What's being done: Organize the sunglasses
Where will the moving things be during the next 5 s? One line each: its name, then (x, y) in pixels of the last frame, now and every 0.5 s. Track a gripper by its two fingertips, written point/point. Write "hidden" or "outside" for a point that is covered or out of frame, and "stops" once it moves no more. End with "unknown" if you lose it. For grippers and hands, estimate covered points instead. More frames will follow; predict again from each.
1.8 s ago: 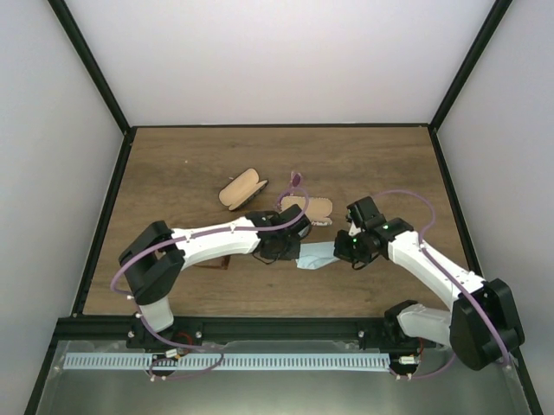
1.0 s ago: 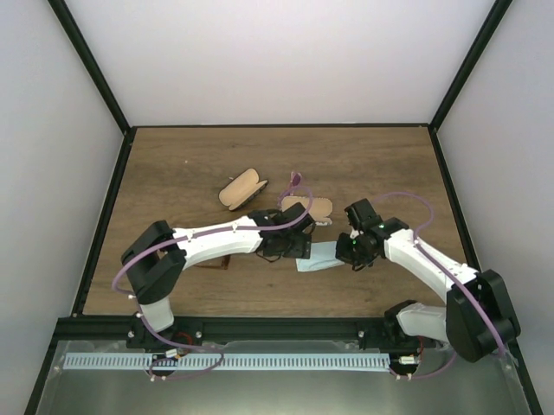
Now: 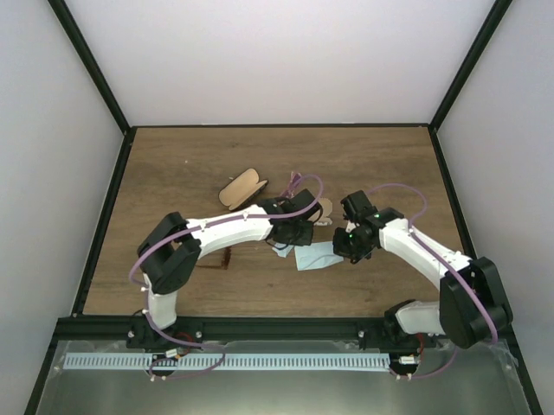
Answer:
left gripper: (307, 245)/(299, 246) (307, 257)/(299, 256) (308, 266)/(299, 264) (307, 265)/(301, 264) (306, 264)/(302, 263) (305, 263)/(301, 263) (304, 262)/(301, 261) (303, 259)/(299, 258) stops
right gripper: (334, 252)/(341, 257) (336, 264)/(342, 270) (335, 265)/(341, 270) (336, 265)/(340, 269) (336, 265)/(339, 269) (335, 263)/(338, 266) (334, 252)/(337, 255) (331, 247)/(335, 249) stops

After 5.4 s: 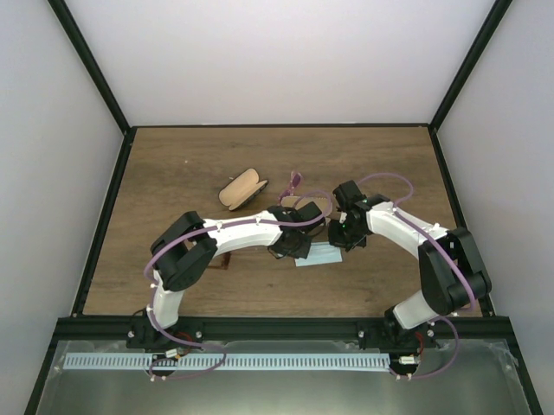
red-and-white striped glasses case: (306, 210) (306, 210) (306, 210) (306, 210) (306, 210) (306, 210) (306, 210) (306, 210) (304, 209) (323, 192) (343, 174)
left gripper: (303, 258)/(298, 257) (304, 257)/(295, 256) (305, 255)/(296, 254) (311, 251)/(301, 250) (313, 256)/(303, 255) (310, 238)/(300, 237) (290, 195)/(283, 195) (291, 201)/(283, 201) (283, 198)/(276, 198) (292, 209)/(284, 212) (301, 221)/(292, 226)
right gripper: (331, 243)/(334, 246) (330, 243)/(336, 246) (330, 241)/(337, 244) (331, 238)/(340, 241) (334, 235)/(343, 239) (323, 210)/(334, 216) (314, 195)/(330, 203) (320, 219)/(336, 230) (314, 216)/(324, 228) (335, 200)/(342, 209) (358, 184)/(362, 189)

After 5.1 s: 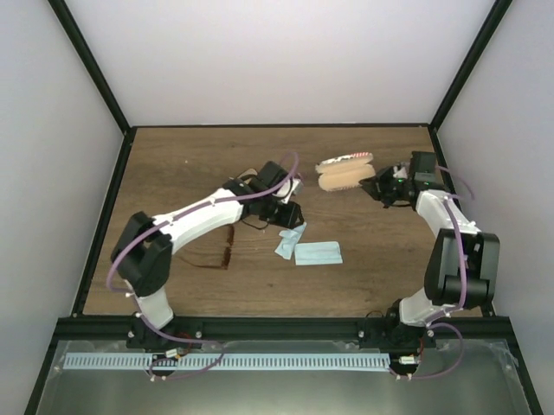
crumpled light blue cloth: (289, 239) (287, 241) (275, 238) (262, 235) stops
red-and-white striped glasses case: (345, 172) (350, 177) (352, 186) (332, 203) (310, 218) (301, 221) (299, 216) (297, 215) (298, 216) (294, 216) (293, 215)
left gripper: (302, 223)/(293, 228) (300, 230)/(294, 232) (279, 228)/(275, 228) (264, 222)/(259, 222) (276, 199)/(272, 205) (291, 204)/(285, 212) (298, 222)/(293, 228) (301, 225)/(296, 231) (301, 235)/(296, 241) (300, 236)/(295, 241) (302, 203)/(296, 210)
right gripper: (361, 182)/(364, 187) (366, 186)/(369, 191) (367, 196)/(369, 200) (348, 211)/(350, 215) (327, 225)/(329, 229) (317, 229)/(319, 234) (314, 221)/(318, 232) (321, 218)/(326, 230) (334, 228)/(344, 241) (336, 244)/(346, 257) (328, 250)/(340, 263)

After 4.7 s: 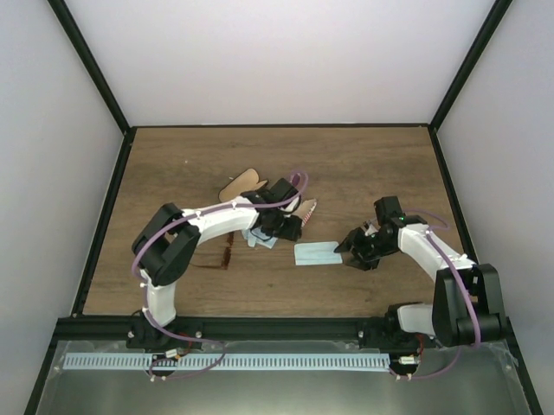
left gripper: (300, 235)/(295, 240) (303, 182)/(296, 191) (299, 187)/(292, 196) (296, 190)/(289, 198) (294, 192)/(287, 201) (293, 206)/(286, 215) (293, 228)/(286, 237) (298, 233)/(290, 241) (295, 246)/(283, 254) (302, 250)/(289, 258) (305, 251)/(291, 259)
right gripper: (335, 251)/(345, 264) (324, 249)/(336, 262) (328, 241)/(339, 256) (333, 250)/(344, 263) (333, 254)/(342, 264) (333, 257)/(339, 263) (335, 258)/(338, 262) (333, 257)/(336, 260) (333, 260)/(335, 264) stops

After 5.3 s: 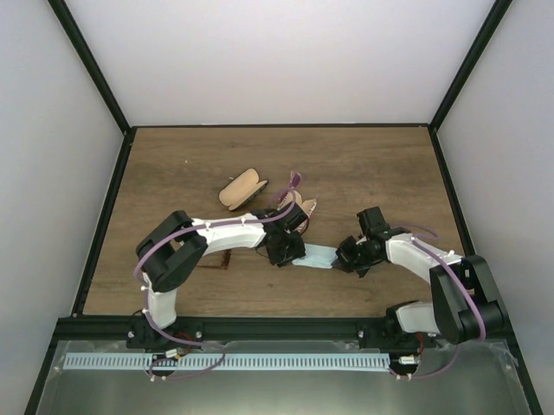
folded light blue cloth: (314, 256) (315, 256) (316, 249) (317, 218) (302, 197) (297, 204) (300, 217) (302, 221) (304, 223) stops
left gripper: (305, 254)/(292, 261) (302, 255)/(296, 261) (302, 248)/(298, 253) (307, 217)/(303, 222) (294, 207)/(290, 211) (290, 215)/(287, 219) (291, 227)/(287, 231) (290, 230)/(287, 234) (290, 232)/(286, 236) stops
right gripper: (332, 263)/(335, 266) (333, 262)/(335, 265) (335, 249)/(337, 253) (330, 211)/(332, 214) (313, 186)/(316, 189) (308, 192)/(310, 195) (312, 207)/(315, 209) (316, 211)/(319, 214) (320, 214)/(323, 217) (323, 216)/(326, 218) (324, 216)/(327, 219)

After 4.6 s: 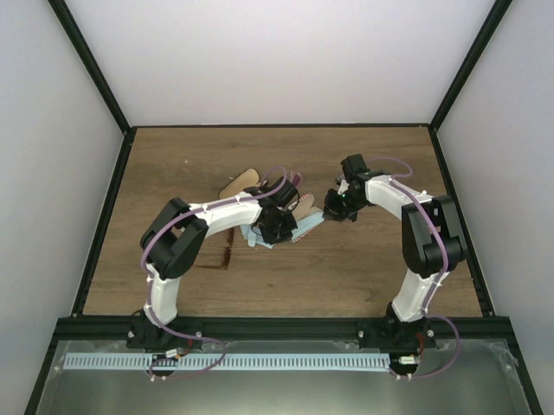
left gripper: (290, 234)/(287, 239) (289, 235)/(285, 240) (291, 233)/(284, 240) (294, 230)/(283, 239) (294, 229)/(283, 239) (294, 229)/(283, 239) (299, 221)/(287, 230) (315, 184)/(301, 190) (282, 200)/(268, 205) (284, 214)/(270, 216) (290, 216)/(276, 218)
right gripper: (324, 215)/(326, 218) (323, 215)/(327, 218) (320, 214)/(328, 219) (316, 212)/(327, 219) (311, 209)/(321, 216) (301, 213)/(309, 218) (299, 214)/(306, 218) (303, 218)/(309, 222) stops

